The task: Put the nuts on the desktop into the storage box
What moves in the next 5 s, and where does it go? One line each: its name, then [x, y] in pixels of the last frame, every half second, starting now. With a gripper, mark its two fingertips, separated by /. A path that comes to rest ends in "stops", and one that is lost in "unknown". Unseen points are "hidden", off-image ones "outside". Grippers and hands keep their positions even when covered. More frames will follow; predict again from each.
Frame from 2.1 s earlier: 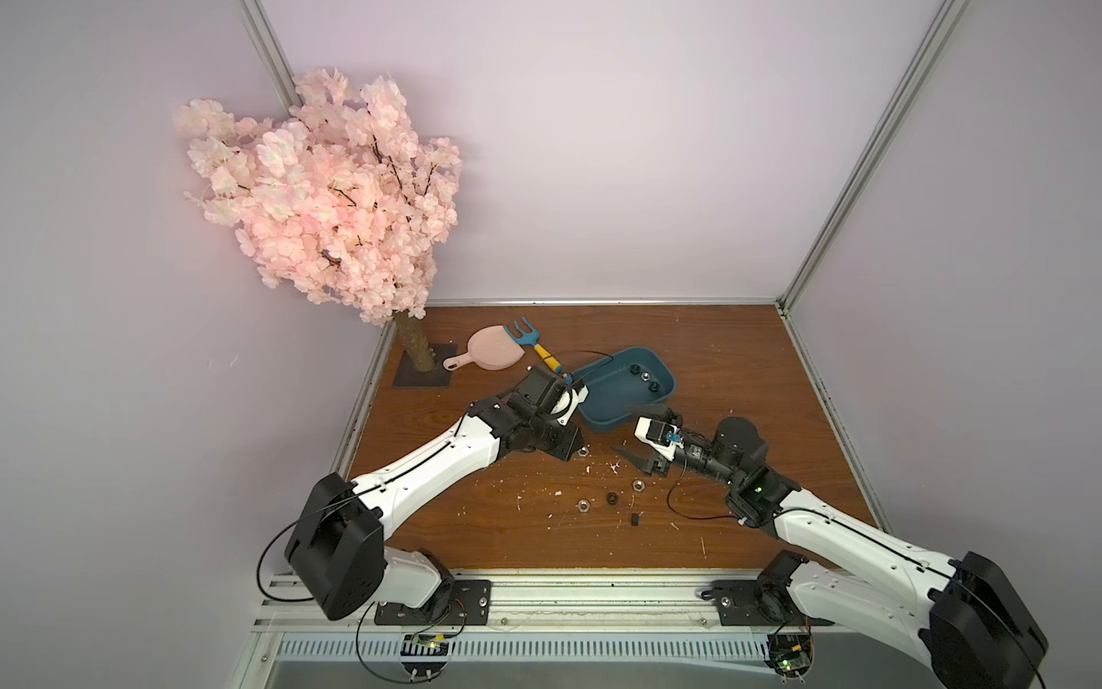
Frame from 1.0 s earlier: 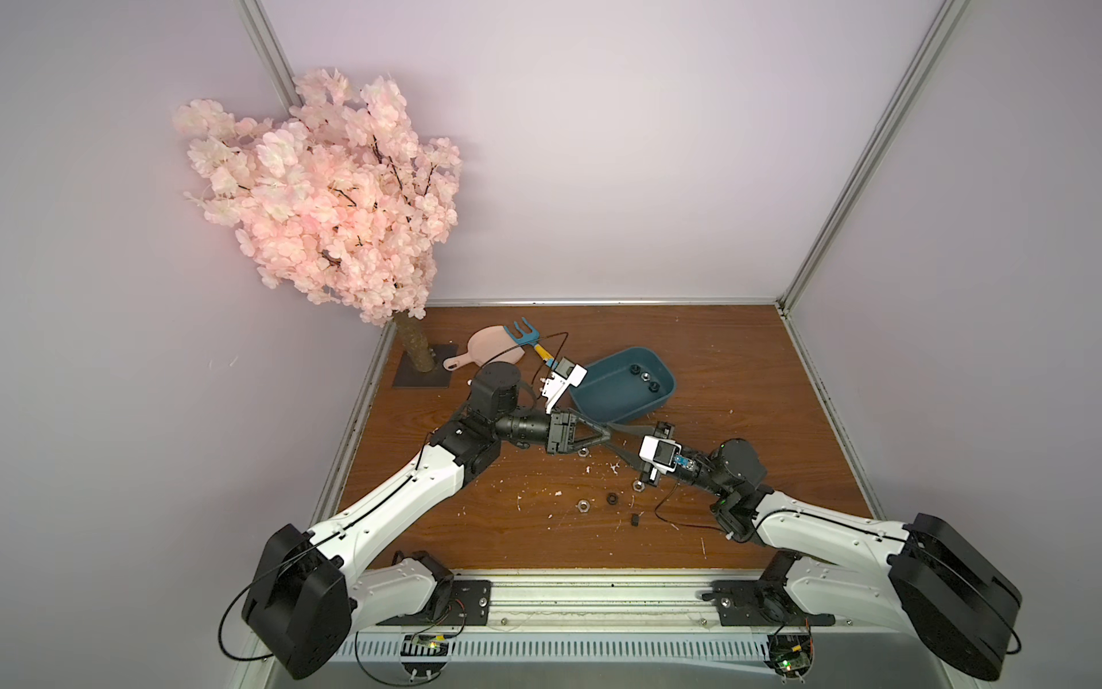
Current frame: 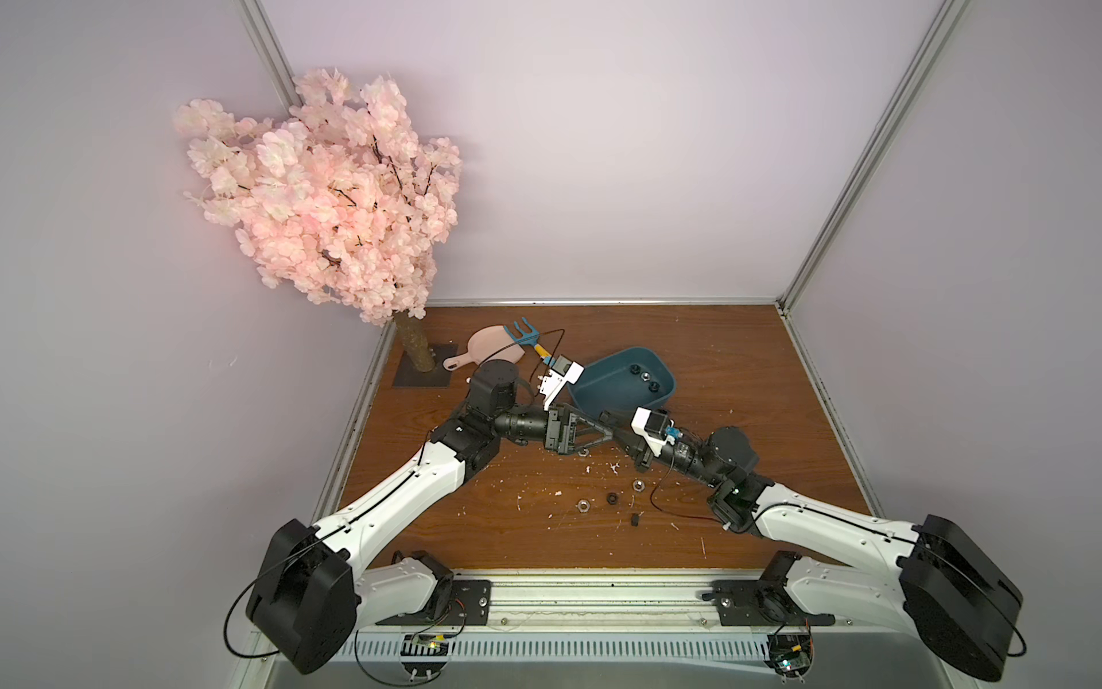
black nut: [610, 432] hidden hidden hidden hidden [623, 376] stops
silver nut: [584, 451] [584, 451] [584, 451] [584, 451] [584, 451] [584, 451] hidden hidden hidden hidden [596, 410]
left gripper: [611, 431]/[611, 438] [589, 427]/[589, 432] [576, 446]/[573, 452] [572, 452]/[568, 459] [572, 453]/[568, 460] [573, 453]/[570, 460] [591, 453]/[585, 465] [587, 450]/[582, 462] [587, 448]/[582, 457] [587, 448]/[582, 456] [595, 415]/[593, 422]
right gripper: [608, 434]/[604, 419] [615, 374]/[618, 367] [616, 378]/[621, 373] [618, 379]/[625, 372] [619, 379]/[627, 372] [622, 377]/[630, 370] [628, 389]/[637, 377] [635, 396]/[647, 384] [640, 395]/[653, 384] [639, 408]/[661, 395] [628, 445]/[657, 405]

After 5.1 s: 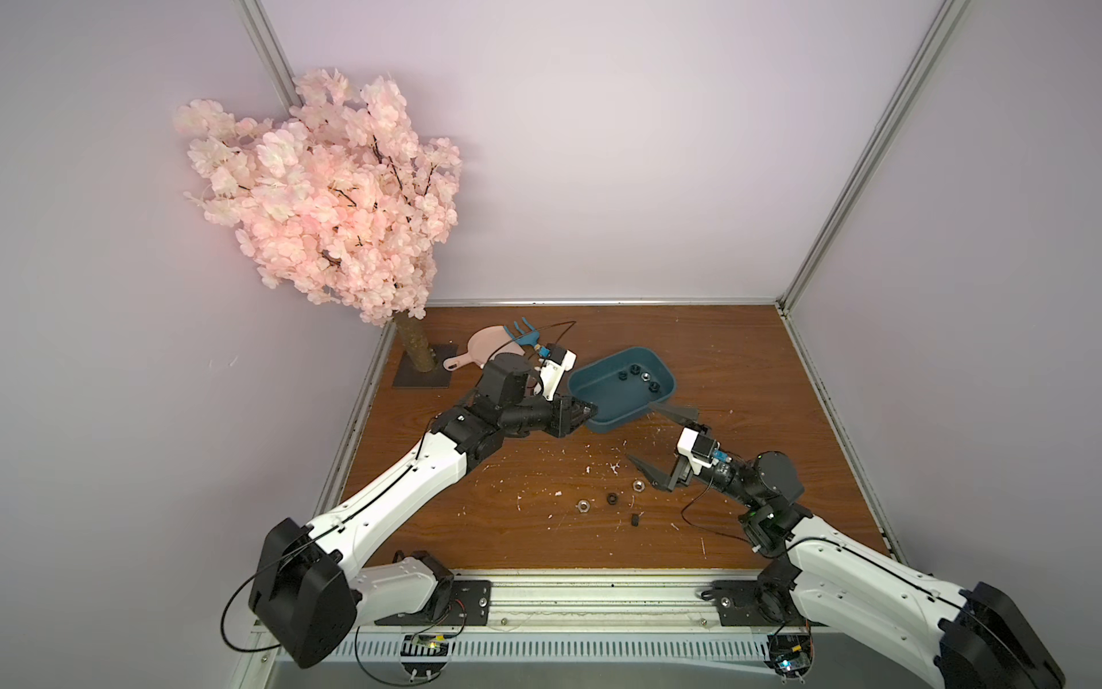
silver nut: [596, 410] [614, 408] [615, 408] [614, 403] [610, 381] hidden hidden hidden hidden [634, 381] [634, 381]
left gripper: [598, 407]/[596, 413] [614, 405]/[614, 412] [615, 405]/[615, 412] [613, 405]/[613, 411] [606, 413]/[606, 419] [603, 452]/[601, 458] [591, 467]/[588, 474] [587, 469]/[584, 475] [596, 491]/[589, 501] [601, 503]/[592, 513] [587, 501]/[580, 508]
right gripper: [625, 453]/[656, 407] [606, 440]/[632, 403] [609, 424]/[622, 403] [612, 409]/[615, 401] [609, 384]/[614, 377] [623, 382]/[628, 376] [627, 383]/[635, 376] [628, 384]/[637, 377] [627, 382]/[635, 376] [642, 388]/[649, 377] [653, 394]/[661, 382]

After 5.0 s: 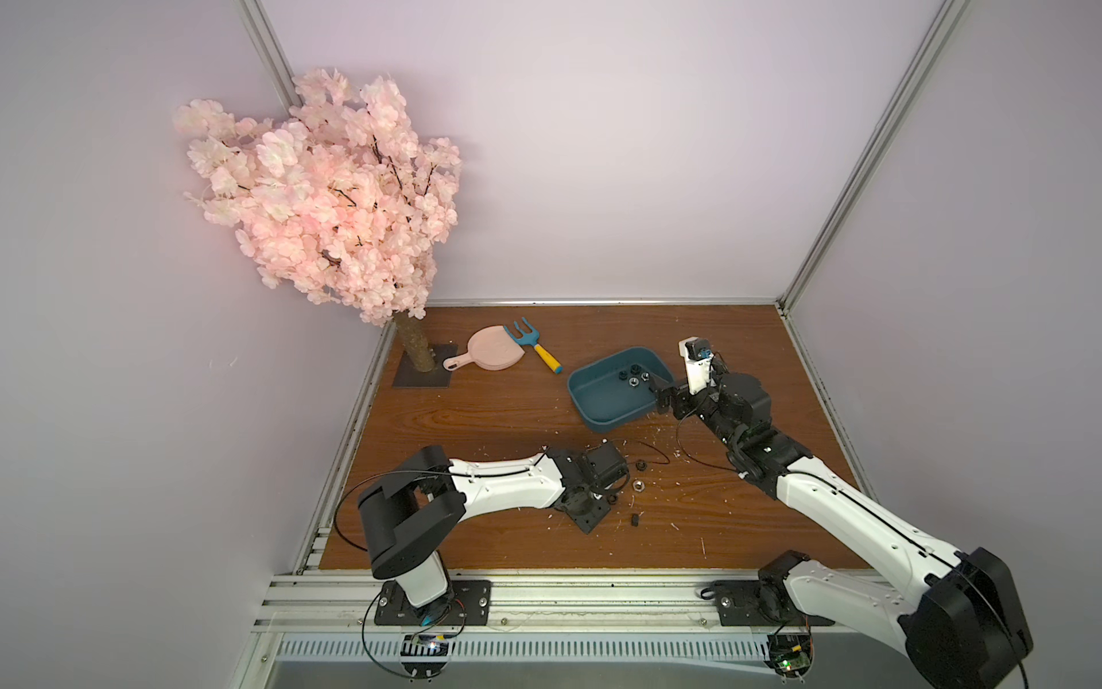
left gripper: [587, 501]/[580, 508] [590, 475]/[586, 482] [594, 450]/[592, 456] [600, 436]/[600, 443] [604, 436]/[604, 443] [603, 434]/[603, 441] [596, 427]/[596, 433] [588, 420]/[588, 425] [571, 419]/[569, 424] [556, 420]/[554, 427] [553, 420]/[551, 427]
right gripper: [653, 394]/[661, 382] [638, 426]/[650, 396] [623, 457]/[639, 410] [604, 481]/[616, 426] [594, 464]/[605, 422] [595, 446]/[600, 420] [601, 418]/[607, 399] [608, 390]/[613, 379] [613, 372]/[619, 365] [628, 385]/[635, 378] [638, 393]/[646, 386]

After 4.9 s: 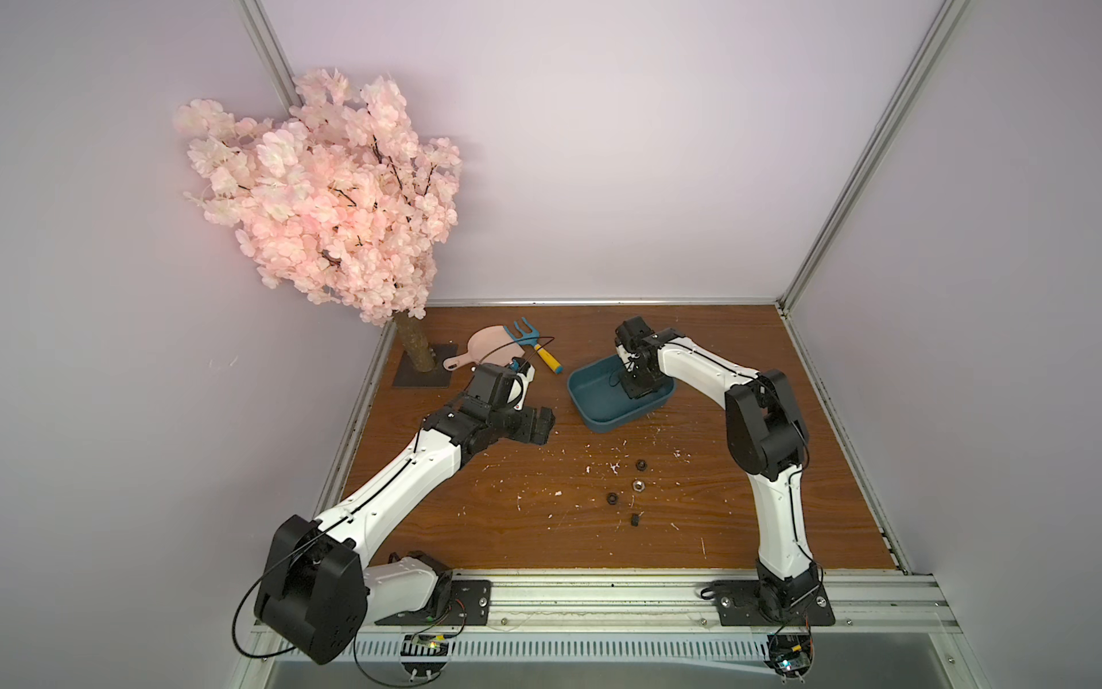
black nut: [611, 498] [611, 498] [611, 498] [611, 498] hidden hidden hidden hidden [599, 442] stops
left gripper: [553, 420]/[551, 427] [556, 421]/[554, 428] [577, 428]/[572, 438] [600, 453]/[592, 465] [618, 494]/[608, 506] [615, 495]/[608, 503] [614, 491]/[608, 498] [609, 446]/[604, 453] [601, 439]/[601, 446] stops
right gripper: [637, 393]/[646, 386] [640, 394]/[647, 387] [637, 383]/[643, 374] [649, 381]/[670, 368] [689, 378]/[737, 364] [704, 373]/[758, 363] [703, 374]/[756, 364] [664, 402]/[707, 372] [610, 476]/[625, 426] [594, 460]/[607, 428] [593, 451]/[602, 432]

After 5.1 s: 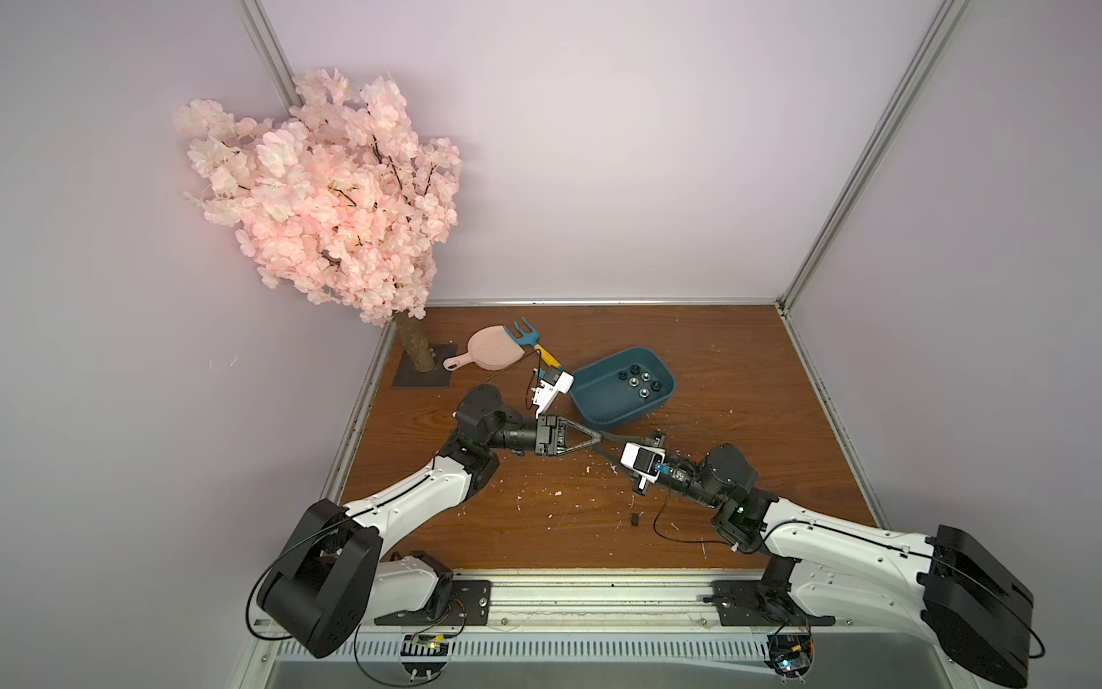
black nut: [599, 438] [601, 439] hidden hidden hidden hidden hidden hidden [611, 382] stops
left gripper: [599, 434]/[599, 441] [599, 434]/[599, 441] [585, 424]/[585, 429] [562, 432]/[561, 439] [551, 436]/[549, 443] [551, 436]/[549, 443] [551, 436]/[549, 443] [553, 436]/[551, 443] [563, 435]/[561, 442] stops
right gripper: [592, 450]/[601, 432] [602, 436]/[606, 428] [611, 389]/[616, 382] [608, 389]/[614, 382] [606, 388]/[615, 381] [607, 386]/[615, 379] [606, 388]/[617, 379] [610, 388]/[620, 379] [622, 400]/[631, 389] [630, 451]/[641, 440] [635, 468]/[646, 459]

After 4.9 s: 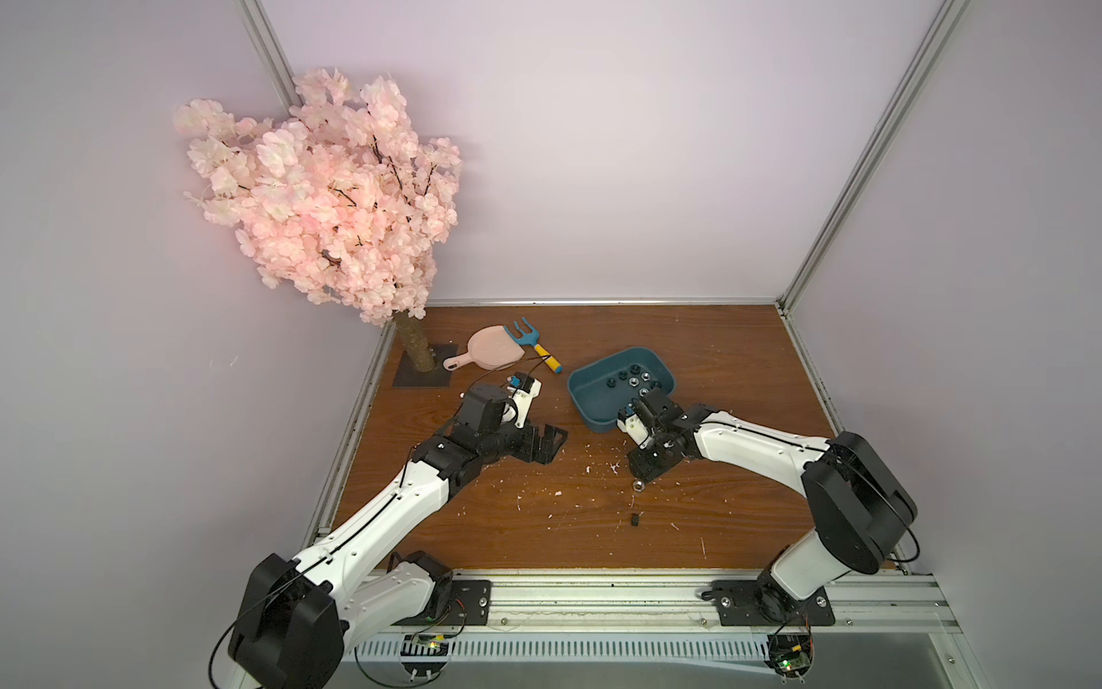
left gripper: [568, 434]/[565, 441] [567, 434]/[563, 441] [567, 434]/[563, 441] [567, 434]/[563, 441] [568, 436]/[565, 443] [568, 438]/[564, 445] [565, 440]/[562, 447] [563, 441]/[560, 448] [588, 450]/[584, 458] [612, 472]/[604, 481] [631, 498]/[620, 508]
right gripper: [634, 469]/[646, 458] [637, 467]/[646, 460] [637, 467]/[644, 460] [632, 453]/[639, 446] [627, 419]/[634, 412] [610, 391]/[617, 385] [615, 395]/[622, 388] [615, 397]/[625, 388] [620, 390]/[629, 380] [637, 395]/[648, 387] [659, 405]/[672, 400]

